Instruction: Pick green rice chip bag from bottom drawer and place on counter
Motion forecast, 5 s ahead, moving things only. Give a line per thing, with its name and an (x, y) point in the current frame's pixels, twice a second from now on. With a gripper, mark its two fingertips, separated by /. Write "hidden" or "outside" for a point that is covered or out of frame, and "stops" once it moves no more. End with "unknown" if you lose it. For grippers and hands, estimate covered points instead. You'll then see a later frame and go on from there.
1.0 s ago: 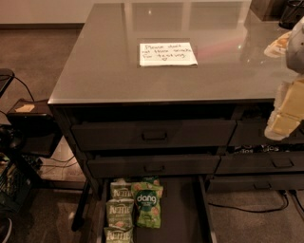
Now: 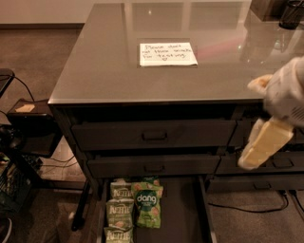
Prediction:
robot gripper: (242, 165)/(249, 85) (209, 191)/(219, 120) (184, 208)/(197, 144) (184, 211)/(195, 148) (181, 224)/(192, 163) (169, 231)/(180, 177) (161, 234)/(171, 187) (159, 233)/(170, 187) (156, 231)/(166, 187) (154, 226)/(164, 186) (153, 221)/(162, 185)

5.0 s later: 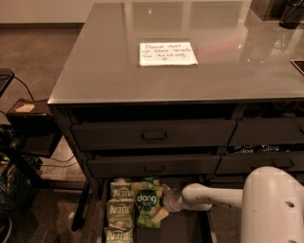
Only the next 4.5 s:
robot gripper: (153, 221)/(162, 185) (153, 220)/(163, 185) (154, 218)/(164, 184) (153, 216)/(165, 185) (152, 215)/(165, 186) (150, 215)/(160, 188) (147, 212)/(153, 192) (149, 208)/(152, 195) (152, 207)/(153, 198) (153, 207)/(155, 199)

